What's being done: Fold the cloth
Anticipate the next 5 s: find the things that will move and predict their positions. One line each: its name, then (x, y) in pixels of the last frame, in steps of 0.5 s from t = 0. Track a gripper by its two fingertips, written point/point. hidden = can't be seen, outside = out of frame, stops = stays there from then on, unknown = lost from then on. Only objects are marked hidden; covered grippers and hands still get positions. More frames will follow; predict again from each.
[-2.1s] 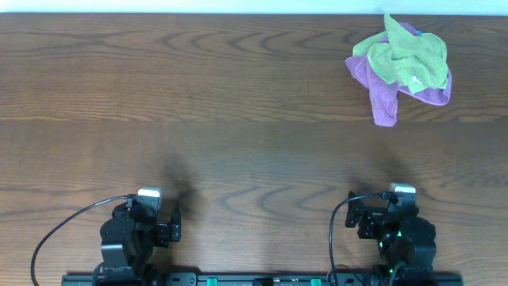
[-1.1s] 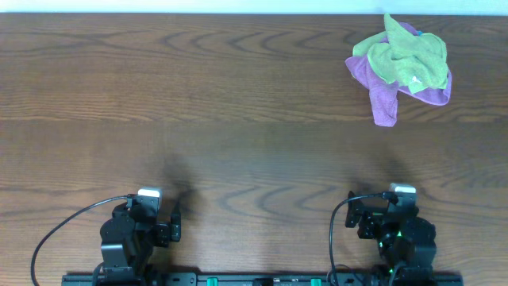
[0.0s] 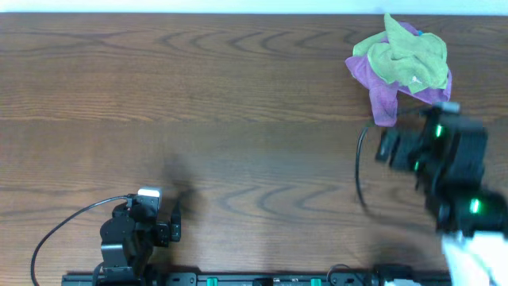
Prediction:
light green cloth with white tag: (408, 58) (408, 58) (408, 58) (388, 67) (368, 77) (348, 86) (272, 123) (240, 138) (267, 125) stops
robot's right gripper: (384, 131)/(430, 141) (409, 67)/(451, 80) (405, 46)/(443, 58) (407, 57)/(417, 61) (414, 40)/(414, 40) (347, 65)/(347, 65) (246, 107)/(246, 107) (252, 97)/(273, 84) (269, 109)/(307, 103) (256, 149)/(290, 152) (256, 157)/(284, 162)

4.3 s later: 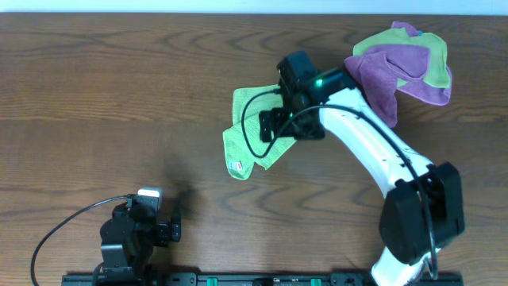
light green cloth with white tag: (267, 125) (267, 125) (267, 125) (267, 125) (267, 125) (267, 125) (267, 125) (267, 125) (267, 126) (271, 129) (276, 136)
robot's right gripper: (260, 140)/(296, 139) (257, 157)/(288, 162) (254, 153)/(280, 157) (252, 156)/(274, 160) (268, 160)/(268, 160) (266, 155)/(282, 152) (257, 167)/(275, 152) (257, 170)/(274, 154) (258, 168)/(271, 156) (278, 164)/(278, 164) (314, 175)/(314, 175)

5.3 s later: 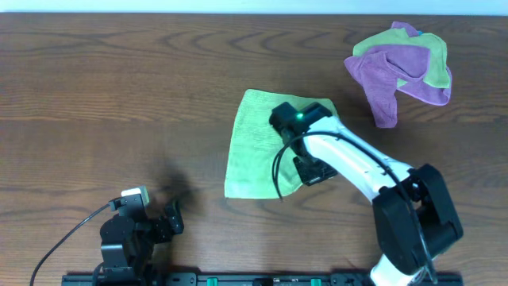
robot's left gripper: (142, 204)/(177, 198) (152, 203)/(187, 201) (151, 177)/(187, 172) (169, 169)/(201, 166) (174, 170)/(204, 166) (174, 170)/(205, 166) (174, 169)/(205, 166) (174, 166)/(204, 163) (192, 168)/(216, 157) (211, 181)/(233, 167) (217, 192)/(235, 177)
robot's right gripper: (329, 176)/(329, 176) (316, 175)/(342, 169) (302, 152)/(331, 149) (310, 155)/(333, 151) (309, 159)/(326, 155) (307, 172)/(320, 169) (314, 187)/(326, 184) (320, 185)/(337, 184) (336, 182)/(357, 184) stops

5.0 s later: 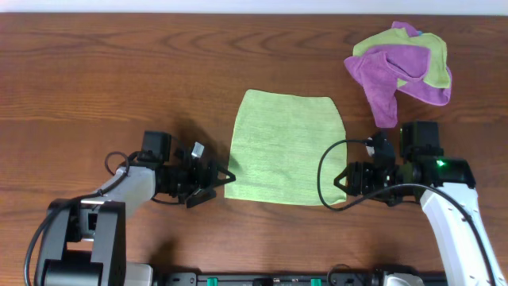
light green cloth with white tag: (287, 149) (287, 149) (287, 149) (287, 149) (287, 149) (288, 150) (287, 150) (286, 149) (279, 152) (262, 161) (259, 158)
robot's left gripper: (217, 193)/(235, 178) (222, 189)/(238, 174) (233, 190)/(249, 176) (239, 188)/(240, 187) (240, 188)/(240, 188) (242, 190)/(242, 189) (243, 190)/(243, 190) (244, 191)/(244, 190) (229, 190)/(229, 190) (221, 213)/(221, 212) (215, 204)/(215, 204)
robot's right gripper: (335, 182)/(355, 186) (334, 182)/(354, 186) (334, 184)/(354, 189) (334, 183)/(354, 188) (329, 197)/(348, 205) (328, 196)/(344, 206) (330, 190)/(345, 199) (335, 190)/(335, 190) (332, 173)/(332, 173) (319, 179)/(319, 179) (317, 166)/(317, 166)

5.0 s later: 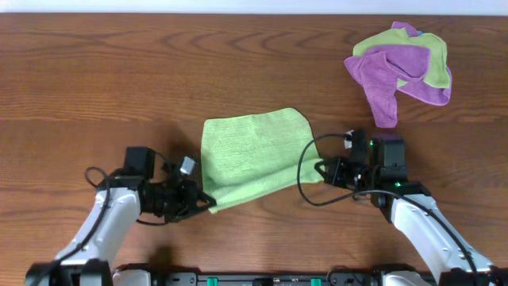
light green cloth with white tag: (259, 158) (257, 143) (256, 135) (256, 133) (255, 133) (253, 133) (252, 133) (252, 133) (250, 133) (245, 133) (246, 126)
robot's left gripper: (213, 200)/(214, 200) (204, 155)/(204, 154) (200, 129)/(201, 128) (206, 129)/(207, 128) (196, 132)/(210, 123) (198, 118)/(205, 115) (216, 129)/(216, 129) (213, 133)/(214, 133) (213, 134)/(213, 134) (213, 134)/(213, 134) (211, 126)/(212, 125)
robot's right gripper: (317, 163)/(317, 163) (309, 131)/(309, 131) (304, 111)/(304, 111) (307, 111)/(307, 111) (307, 112)/(317, 114) (309, 109)/(323, 113) (308, 116)/(325, 124) (300, 117)/(317, 125) (289, 119)/(303, 125) (283, 119)/(283, 119) (285, 106)/(285, 106)

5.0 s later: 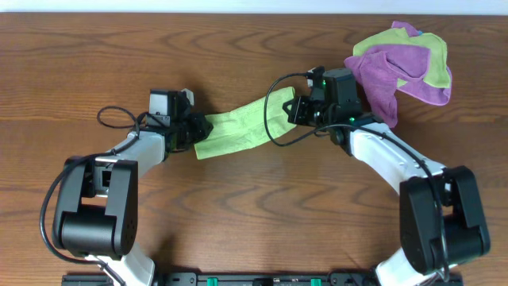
light green cloth with white tag: (246, 126) (247, 122) (244, 122) (243, 122) (239, 123) (234, 124) (229, 126) (225, 126) stops
robot's left gripper: (211, 126)/(212, 125) (214, 117)/(215, 116) (236, 103)/(236, 103) (248, 120)/(248, 119) (245, 113)/(246, 112) (213, 97)/(214, 97) (175, 98)/(176, 98) (161, 104)/(161, 104) (160, 104)/(160, 104) (156, 107)/(163, 103) (141, 141)/(166, 121)
robot's right gripper: (285, 106)/(285, 106) (283, 101)/(283, 101) (278, 100)/(278, 100) (276, 100)/(276, 100) (267, 102)/(267, 102) (250, 107)/(250, 107) (231, 114)/(231, 114) (212, 117)/(212, 117) (202, 120)/(211, 118) (191, 128)/(213, 121) (251, 127)/(283, 115)

